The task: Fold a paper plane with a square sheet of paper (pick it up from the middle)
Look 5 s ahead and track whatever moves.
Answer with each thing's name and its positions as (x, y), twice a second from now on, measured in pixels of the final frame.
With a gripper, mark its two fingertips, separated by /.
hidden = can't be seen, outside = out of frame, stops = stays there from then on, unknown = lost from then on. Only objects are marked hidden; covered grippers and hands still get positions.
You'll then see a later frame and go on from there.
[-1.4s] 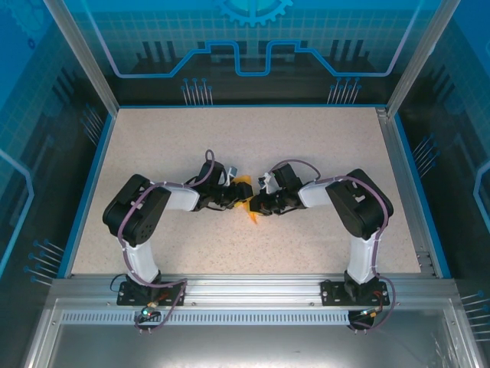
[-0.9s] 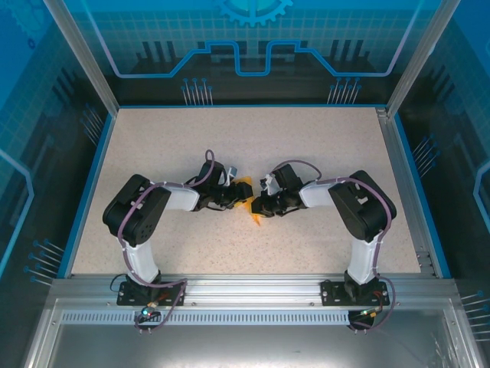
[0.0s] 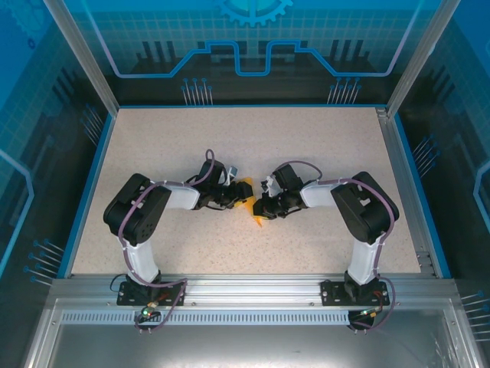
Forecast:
robot's right gripper: (253, 215)/(254, 216) (255, 217)/(256, 218) (256, 218)/(258, 219) (255, 220)/(257, 221) (257, 221)/(259, 222) (258, 221)/(260, 221) (260, 222)/(261, 222) (259, 222)/(262, 222) (260, 222)/(264, 222) stops

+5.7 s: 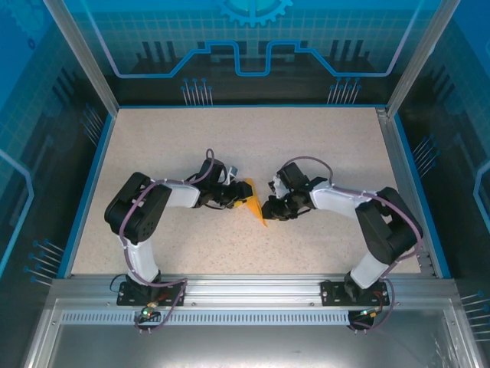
robot's left gripper: (246, 201)/(254, 196) (246, 201)/(254, 196) (246, 201)/(254, 196) (246, 201)/(254, 196) (246, 201)/(254, 196) (246, 201)/(254, 196) (246, 201)/(254, 196) (246, 201)/(254, 196) (246, 201)/(254, 196) (246, 190)/(253, 186) (249, 198)/(256, 193)
robot's right gripper: (263, 217)/(267, 218) (253, 216)/(253, 216) (260, 218)/(261, 218) (260, 219)/(261, 219) (262, 224)/(263, 224) (264, 224)/(264, 224) (264, 220)/(265, 220) (254, 209)/(256, 209) stops

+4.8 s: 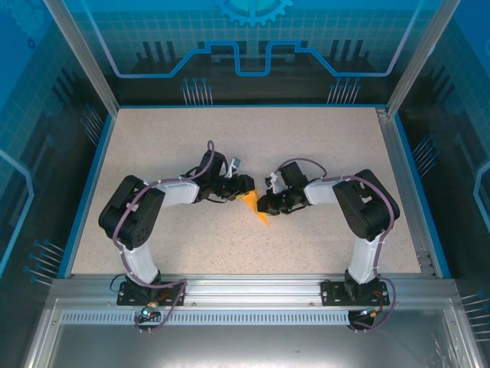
robot's left gripper: (248, 193)/(256, 188) (249, 195)/(257, 191) (239, 185)/(247, 180) (229, 176)/(237, 171) (251, 190)/(259, 186) (247, 196)/(255, 192) (235, 185)/(243, 180) (223, 175)/(234, 171) (248, 193)/(255, 190) (247, 198)/(253, 196) (247, 198)/(253, 196)

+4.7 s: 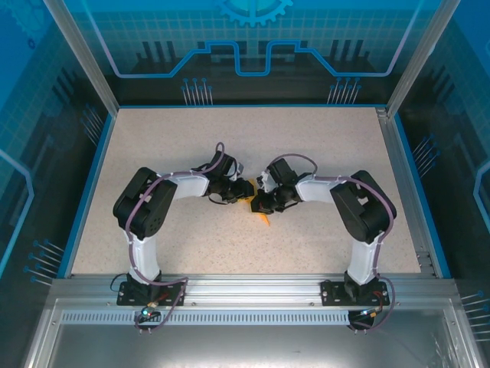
robot's left gripper: (247, 198)/(253, 196) (247, 198)/(253, 196) (247, 198)/(253, 196) (247, 198)/(253, 196) (247, 198)/(253, 196) (248, 198)/(254, 196) (240, 195)/(251, 192) (233, 193)/(249, 189) (237, 200)/(256, 196) (231, 202)/(245, 199) (227, 202)/(240, 198)
robot's right gripper: (251, 211)/(252, 211) (256, 216)/(256, 216) (261, 220)/(261, 220) (264, 223)/(265, 223) (271, 228)/(272, 228) (277, 219)/(281, 219) (283, 206)/(289, 207) (270, 203)/(275, 204) (270, 202)/(276, 204) (264, 202)/(271, 204) (257, 200)/(267, 201)

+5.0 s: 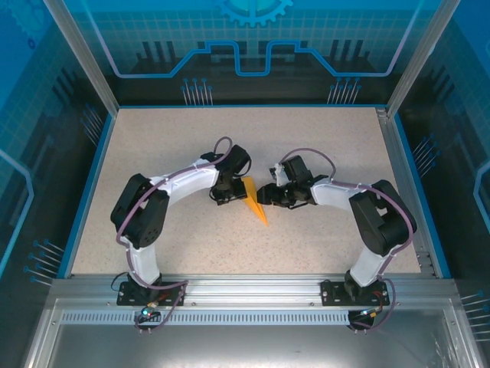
orange paper plane: (250, 196) (249, 197) (248, 197) (246, 200) (244, 202) (244, 202) (245, 201) (249, 194) (255, 183) (264, 173) (264, 173)
robot's left gripper: (227, 201)/(240, 198) (234, 194)/(250, 188) (230, 203)/(236, 201) (232, 201)/(234, 200) (230, 205)/(231, 204) (231, 202)/(233, 202) (230, 202)/(232, 201) (228, 203)/(232, 201) (217, 192)/(224, 189) (210, 195)/(217, 192) (208, 194)/(215, 190)
robot's right gripper: (257, 200)/(267, 201) (261, 202)/(270, 203) (256, 201)/(266, 203) (249, 201)/(259, 202) (245, 207)/(255, 207) (245, 210)/(254, 209) (246, 209)/(252, 207) (250, 211)/(252, 210) (260, 191)/(260, 191) (266, 184)/(267, 184) (263, 185)/(270, 184)

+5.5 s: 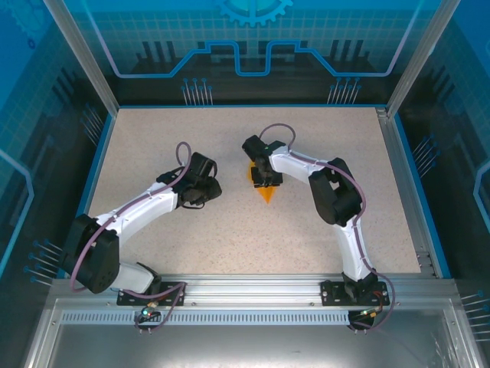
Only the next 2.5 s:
robot's left gripper: (208, 194)/(215, 190) (207, 188)/(218, 184) (174, 177)/(201, 170) (145, 177)/(172, 171) (150, 176)/(176, 172) (152, 174)/(178, 170)
robot's right gripper: (261, 184)/(271, 184) (261, 170)/(277, 169) (325, 162)/(352, 165) (328, 177)/(352, 177) (316, 176)/(339, 172) (322, 171)/(348, 170)

